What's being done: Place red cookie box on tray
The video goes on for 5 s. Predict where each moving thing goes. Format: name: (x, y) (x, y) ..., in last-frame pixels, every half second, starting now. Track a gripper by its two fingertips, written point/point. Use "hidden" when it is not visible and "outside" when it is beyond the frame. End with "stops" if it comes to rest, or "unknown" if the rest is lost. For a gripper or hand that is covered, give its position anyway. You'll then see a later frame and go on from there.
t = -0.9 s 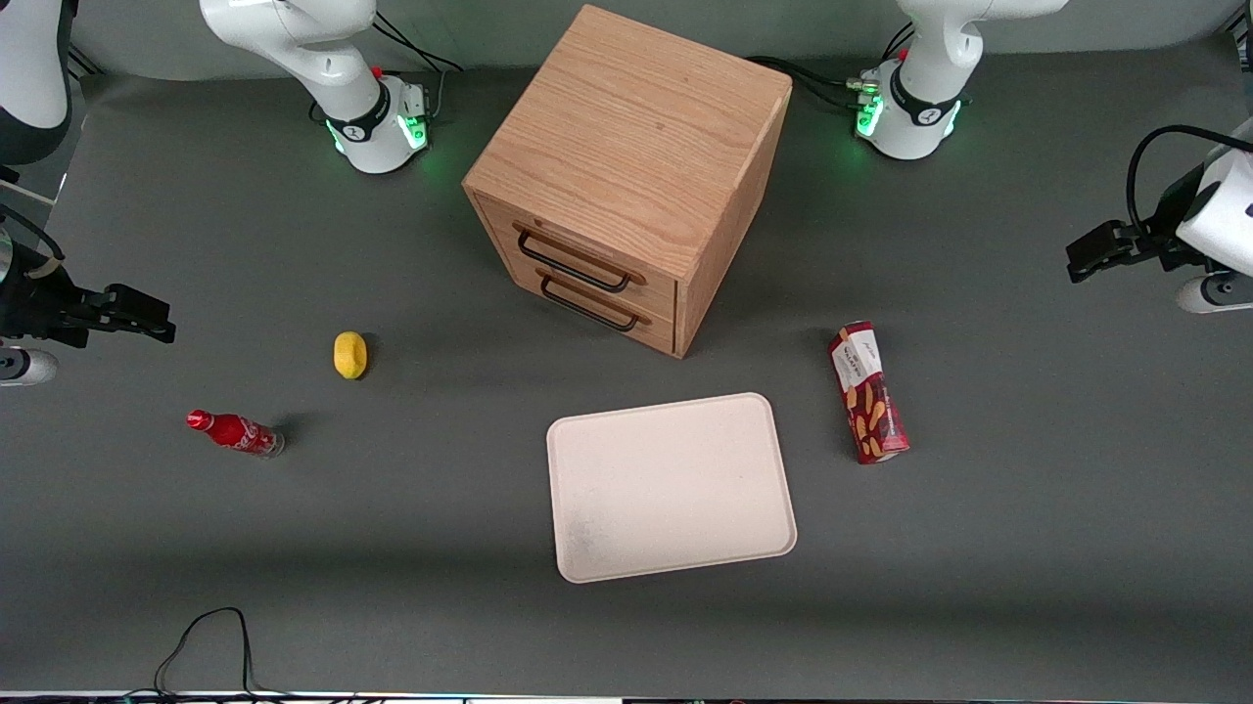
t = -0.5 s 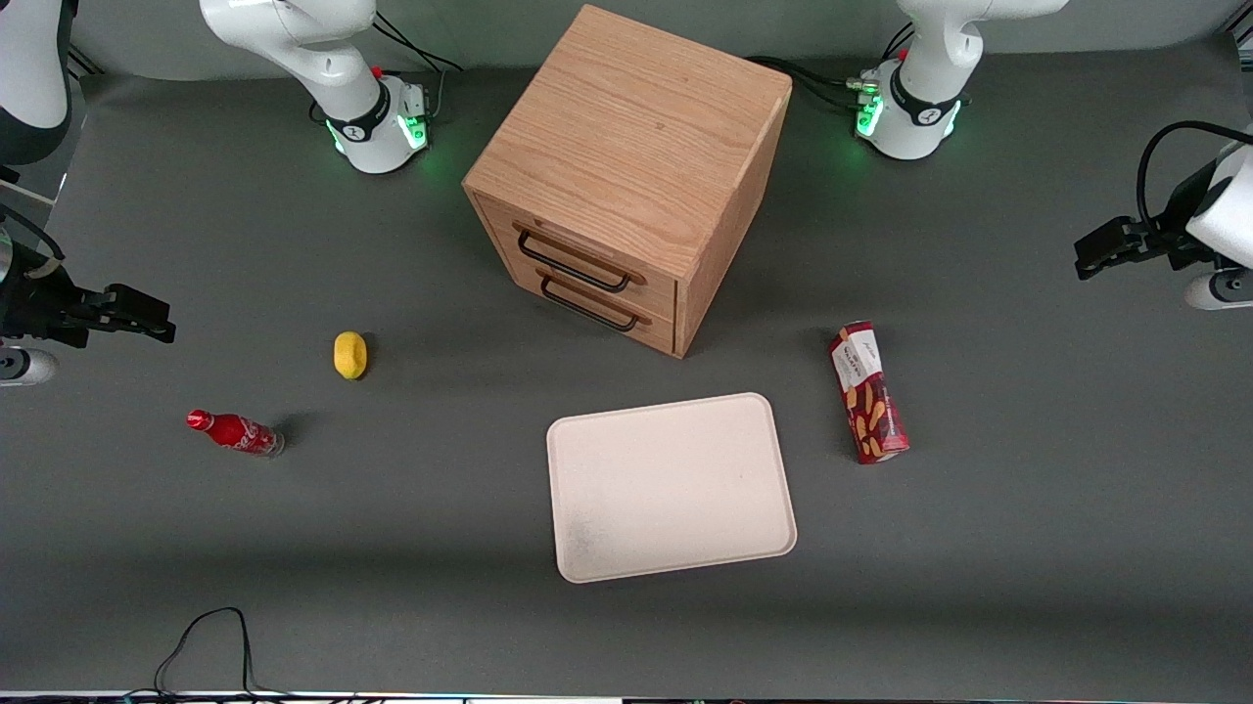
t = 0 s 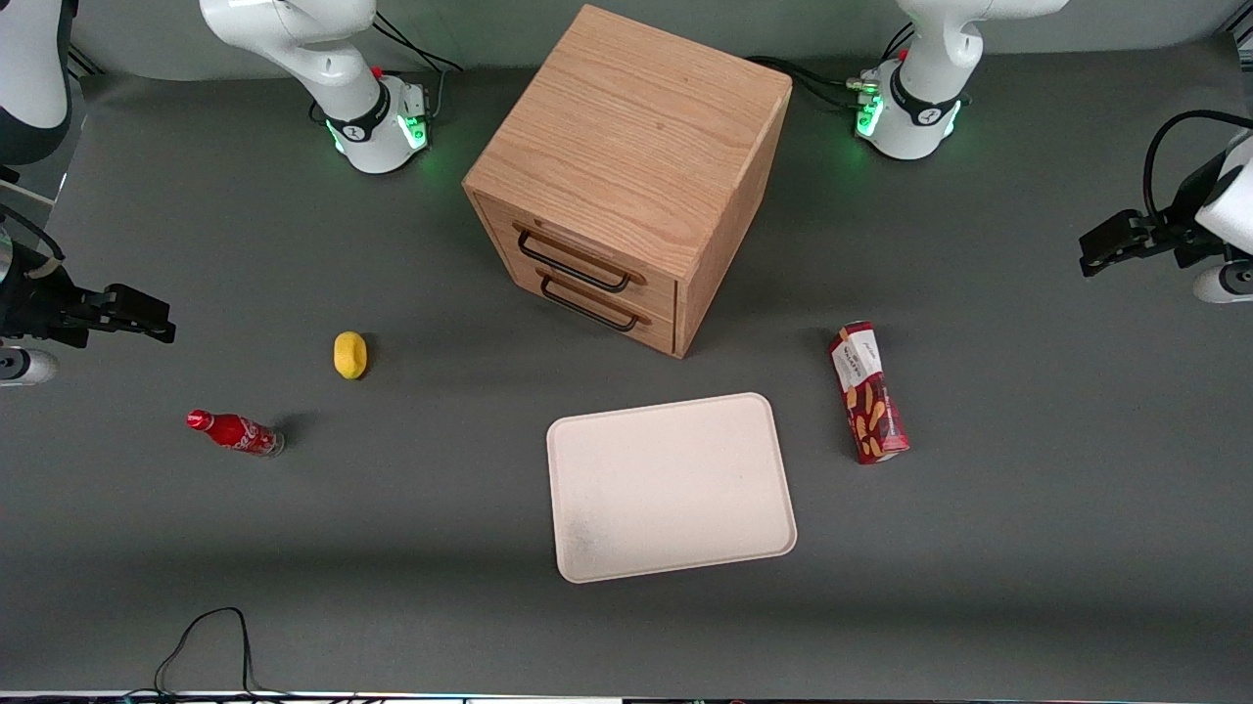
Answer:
red cookie box: (869, 393) (869, 393) (869, 393) (869, 393) (869, 393) (869, 393) (869, 393) (869, 393) (869, 393) (885, 386) (979, 296)
gripper: (1087, 269)/(1174, 260) (1057, 270)/(1145, 263) (948, 287)/(1030, 269) (928, 299)/(1009, 282) (915, 353)/(983, 340) (858, 371)/(914, 362) (840, 383)/(891, 373) (842, 384)/(888, 375) (861, 384)/(866, 383) (874, 380)/(877, 380) (976, 279)/(980, 278)

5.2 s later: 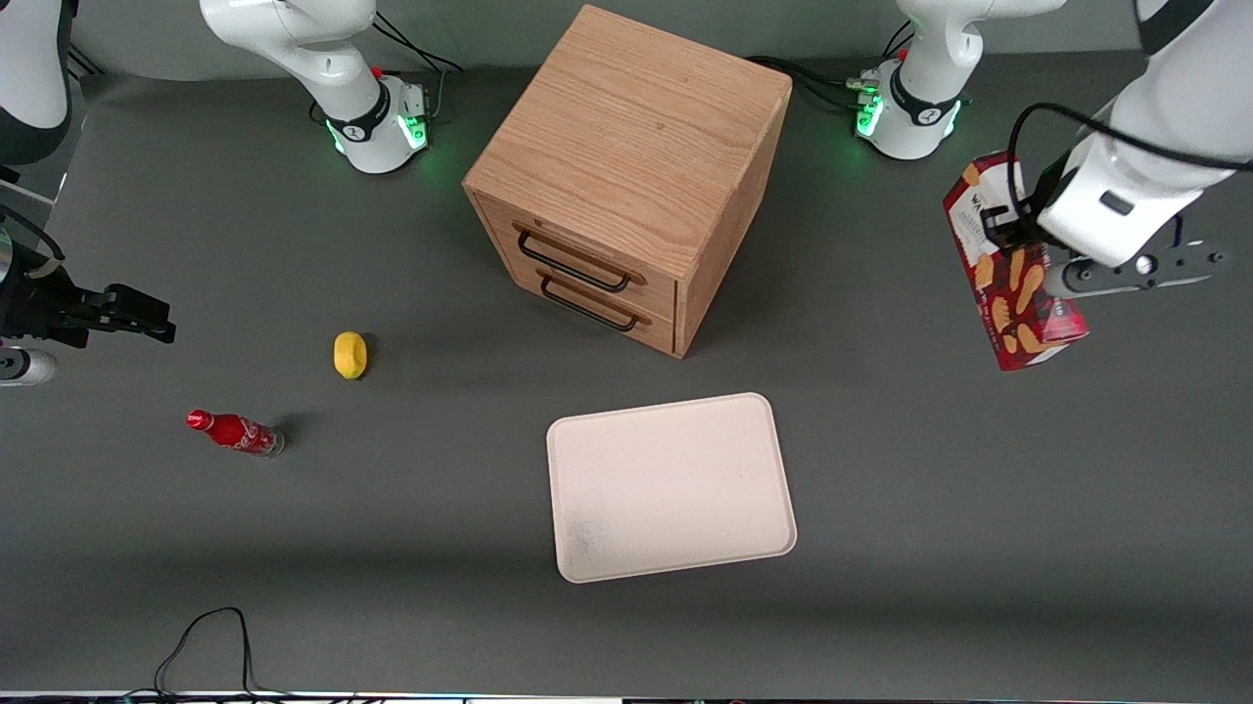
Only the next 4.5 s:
red cookie box: (1014, 262) (964, 295) (820, 383) (774, 438) (762, 468) stops
gripper: (1004, 248)/(1009, 247) (978, 269)/(982, 269) (799, 377)/(802, 376) (768, 429)/(771, 429) (752, 459)/(754, 459) (759, 467)/(761, 467) (748, 472)/(775, 466) (759, 464)/(819, 451) (870, 386)/(943, 377) (1042, 275)/(1126, 260)

